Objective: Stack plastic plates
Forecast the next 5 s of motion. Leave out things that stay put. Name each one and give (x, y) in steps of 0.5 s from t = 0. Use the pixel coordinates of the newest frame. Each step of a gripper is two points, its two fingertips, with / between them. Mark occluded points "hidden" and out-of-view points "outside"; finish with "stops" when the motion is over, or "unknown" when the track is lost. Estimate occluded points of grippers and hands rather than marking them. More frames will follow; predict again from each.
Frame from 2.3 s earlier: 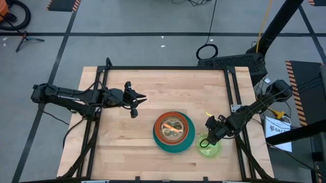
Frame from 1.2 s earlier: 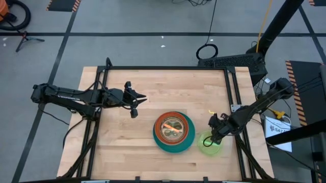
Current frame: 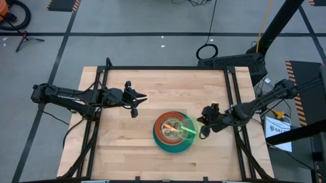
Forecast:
translucent green plastic plate: (188, 130) (182, 127) (177, 124) (176, 124) (176, 124) (176, 124) (174, 124) stops
robot's right gripper: (198, 119)/(198, 119) (189, 114)/(189, 114) (187, 115)/(188, 112) (183, 116)/(185, 114) (178, 118)/(179, 115) (184, 111)/(186, 108) (180, 116)/(182, 113) (182, 112)/(183, 109) (178, 118)/(180, 115) (180, 109)/(180, 109) (181, 115)/(181, 115)

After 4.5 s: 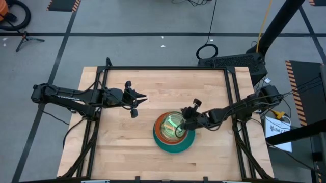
robot's left gripper: (147, 96)/(147, 99) (147, 96)/(147, 99) (147, 96)/(147, 99) (147, 96)/(147, 98) (147, 96)/(147, 99) (147, 104)/(147, 107) (145, 104)/(145, 107) (139, 107)/(139, 109) (127, 101)/(128, 103) stops
robot's right gripper: (180, 109)/(180, 109) (181, 115)/(181, 115) (179, 117)/(179, 117) (177, 125)/(177, 125) (175, 126)/(175, 126) (181, 117)/(181, 117) (192, 109)/(192, 109) (197, 110)/(197, 110) (203, 108)/(203, 108) (206, 109)/(206, 109) (205, 109)/(205, 109)

